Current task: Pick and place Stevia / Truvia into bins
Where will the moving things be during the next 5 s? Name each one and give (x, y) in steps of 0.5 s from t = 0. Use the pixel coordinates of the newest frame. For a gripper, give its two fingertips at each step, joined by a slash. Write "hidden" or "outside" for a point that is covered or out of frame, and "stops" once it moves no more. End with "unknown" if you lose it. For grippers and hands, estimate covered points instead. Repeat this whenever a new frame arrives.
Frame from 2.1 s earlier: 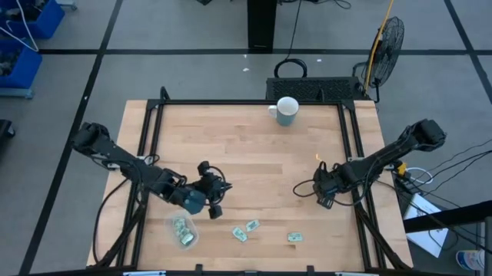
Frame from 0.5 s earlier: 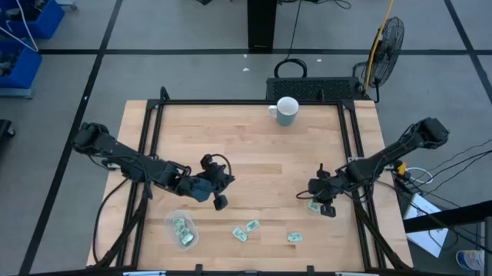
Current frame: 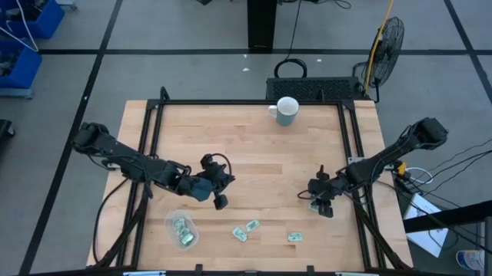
green sweetener packet: (315, 208) (316, 210) hidden hidden (317, 222) (315, 222) (315, 222) (315, 221) (314, 221) (293, 190) (284, 156)
robot's left gripper: (235, 177)/(236, 179) (235, 177)/(236, 179) (235, 177)/(236, 179) (235, 177)/(236, 179) (235, 177)/(235, 179) (235, 177)/(236, 179) (235, 179)/(236, 181) (235, 179)/(236, 181) (235, 179)/(236, 181) (235, 175)/(236, 177) (257, 158)/(258, 160)
robot's right gripper: (312, 205)/(311, 200) (312, 210)/(312, 208) (315, 219)/(314, 216) (324, 222)/(320, 217) (318, 221)/(318, 220) (305, 218)/(305, 218) (315, 223)/(313, 220) (315, 222)/(311, 217) (313, 221)/(312, 218) (290, 188)/(290, 188) (284, 155)/(284, 155)

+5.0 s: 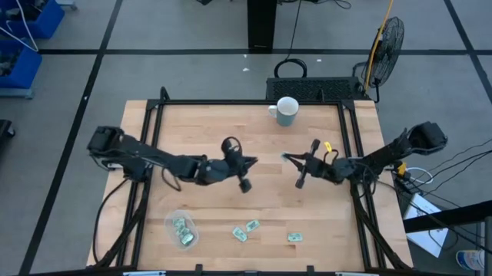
robot's left gripper: (257, 158)/(258, 160) (275, 152)/(276, 154) (281, 143)/(283, 152) (286, 143)/(289, 151) (287, 146)/(288, 148) (286, 148)/(287, 148) (248, 166)/(249, 166) (199, 213)/(200, 214) (186, 231)/(187, 232) stops

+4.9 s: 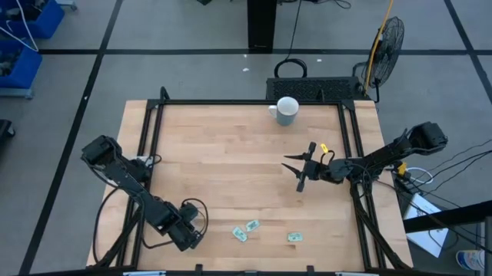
green sweetener packet: (295, 237) (295, 237) (295, 237) (295, 237) (295, 237) (292, 233) (279, 213) (269, 183) (264, 172) (264, 172) (248, 181)
robot's left gripper: (187, 231)/(189, 233) (195, 225)/(197, 227) (233, 208)/(233, 208) (243, 204)/(243, 205) (244, 201)/(245, 202) (245, 201)/(245, 202) (251, 198)/(251, 199) (255, 175)/(258, 181) (263, 166)/(265, 175) (268, 168)/(270, 176) (269, 173)/(269, 174)
robot's right gripper: (282, 163)/(284, 157) (281, 182)/(280, 176) (284, 200)/(282, 194) (295, 233)/(292, 227) (290, 241)/(287, 235) (289, 237)/(288, 234) (271, 202)/(271, 201) (261, 168)/(261, 168) (261, 165)/(261, 165) (260, 168)/(260, 168) (260, 170)/(261, 167)

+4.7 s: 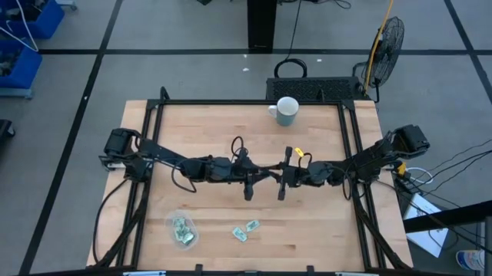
green sweetener packet: (264, 172) (237, 187) (215, 198) hidden hidden hidden hidden (179, 227) stops
green sweetener packet: (252, 225) (252, 225) (252, 225) (252, 225) (252, 225) (252, 225) (251, 226) (252, 225) (255, 208) (258, 188) (260, 186)
robot's left gripper: (269, 171)/(270, 175) (266, 176)/(266, 176) (207, 206)/(207, 207) (179, 224)/(180, 225) (177, 219)/(180, 221) (174, 221)/(175, 221) (213, 198)/(214, 200) (217, 193)/(217, 194) (226, 195)/(227, 197) (239, 188)/(240, 191) (253, 182)/(255, 191)
robot's right gripper: (260, 168)/(260, 168) (260, 173)/(261, 166) (262, 184)/(262, 176) (262, 183)/(262, 176) (262, 189)/(262, 181) (267, 213)/(264, 205) (255, 227)/(252, 220) (251, 228)/(248, 222) (245, 207)/(245, 206) (255, 189)/(255, 189) (254, 188)/(254, 188)

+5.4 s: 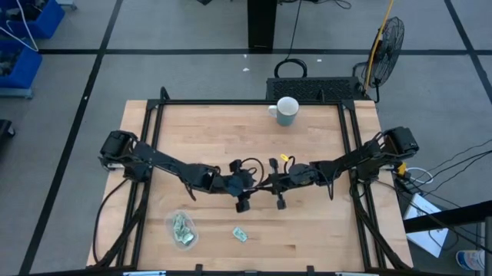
green sweetener packet: (259, 186) (258, 186) (256, 186) hidden hidden hidden hidden hidden (183, 230) stops
robot's left gripper: (256, 182)/(258, 191) (258, 187)/(258, 190) (257, 188)/(257, 189) (242, 196)/(242, 196) (184, 242)/(184, 242) (175, 228)/(176, 229) (181, 223)/(184, 225) (174, 231)/(178, 234) (202, 204)/(203, 205) (220, 181)/(221, 182) (221, 179)/(222, 180)
robot's right gripper: (255, 188)/(255, 187) (254, 187)/(254, 187) (255, 189)/(254, 185) (256, 193)/(255, 187) (257, 196)/(255, 190) (256, 196)/(255, 189) (260, 206)/(258, 199) (264, 225)/(260, 218) (244, 237)/(241, 230) (235, 231)/(233, 224) (237, 230)/(236, 229)

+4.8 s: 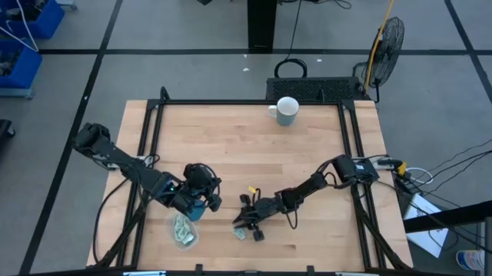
green sweetener packet: (239, 232) (239, 234) (231, 203) hidden hidden hidden hidden hidden hidden hidden hidden
robot's left gripper: (221, 179)/(222, 180) (221, 178)/(222, 179) (224, 187)/(225, 188) (225, 184)/(229, 191) (228, 187)/(231, 195) (230, 194)/(230, 195) (221, 198)/(221, 199) (190, 210)/(190, 210) (178, 226)/(179, 226) (181, 222)/(184, 225) (202, 193)/(206, 199)
robot's right gripper: (237, 229)/(235, 225) (235, 230)/(235, 230) (228, 200)/(228, 200) (229, 183)/(229, 183) (226, 189)/(226, 189) (226, 190)/(226, 189) (228, 193)/(229, 186) (236, 198)/(235, 191) (236, 197)/(235, 190) (239, 202)/(238, 195) (264, 170)/(265, 163)

